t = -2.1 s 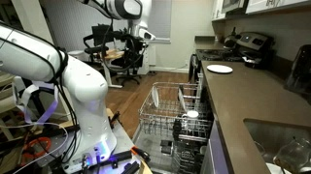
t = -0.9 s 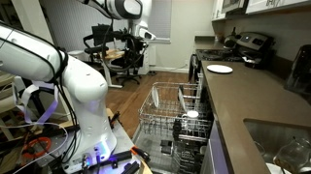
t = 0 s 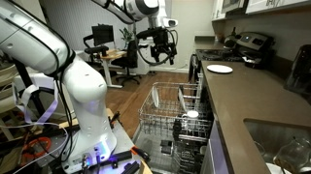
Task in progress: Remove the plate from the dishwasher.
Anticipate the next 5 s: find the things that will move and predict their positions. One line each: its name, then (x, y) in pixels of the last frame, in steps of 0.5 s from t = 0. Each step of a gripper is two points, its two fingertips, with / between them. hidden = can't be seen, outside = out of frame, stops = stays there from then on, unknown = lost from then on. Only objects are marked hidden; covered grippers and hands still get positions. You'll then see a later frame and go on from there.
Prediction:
gripper: (171, 65)/(159, 65) (188, 70)/(175, 70) (190, 73)/(177, 72) (187, 73)/(175, 72) (187, 75)/(175, 75) (186, 81)/(175, 81) (185, 85)/(175, 85) (184, 90)/(175, 90) (182, 92)/(176, 92) (180, 92)/(179, 92) (181, 92)/(180, 91)

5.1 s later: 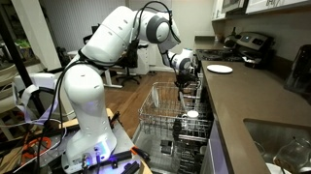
white plate: (183, 101) (183, 98) (182, 92) (181, 87) (181, 82) (182, 77) (186, 74) (188, 72) (189, 71) (191, 70) (193, 70)
gripper: (181, 91)/(180, 91) (181, 89)/(180, 89) (180, 84)/(180, 84) (179, 79)/(178, 79) (178, 74)/(177, 74) (178, 67)/(178, 67) (181, 65)/(180, 65) (182, 65)/(181, 65) (182, 63)/(181, 63) (183, 62)/(183, 62) (185, 64)/(184, 64)

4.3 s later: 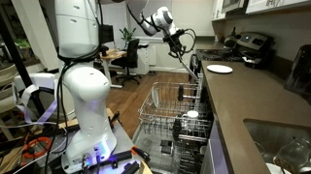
white plate: (190, 70) (192, 70) (194, 70) (196, 71) (196, 71) (198, 71) (199, 72) (201, 74) (203, 75) (206, 77) (207, 77)
gripper: (182, 62)/(182, 63) (184, 63)/(184, 64) (186, 64)/(185, 64) (187, 62)/(186, 63) (187, 63)/(187, 63) (188, 66)/(187, 66) (189, 66)/(189, 67) (191, 65)/(190, 66) (192, 67)/(192, 68) (195, 69)/(194, 70) (196, 70)/(195, 70)

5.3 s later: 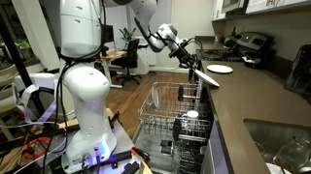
white plate: (207, 78) (208, 78) (214, 77) (218, 78) (219, 79) (219, 79) (219, 81) stops
gripper: (195, 71)/(195, 71) (196, 71)/(195, 71) (201, 71)/(200, 71) (206, 72)/(205, 73) (206, 72)/(205, 73) (205, 74)/(205, 74) (206, 75)/(205, 75) (207, 75)/(206, 76) stops

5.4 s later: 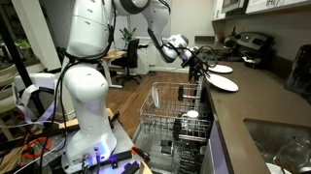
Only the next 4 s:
gripper: (210, 77)/(208, 79) (211, 78)/(208, 81) (214, 81)/(210, 84) (216, 78)/(209, 84) (213, 76)/(204, 83) (210, 71)/(199, 78) (202, 67)/(191, 74) (196, 63)/(185, 70) unknown

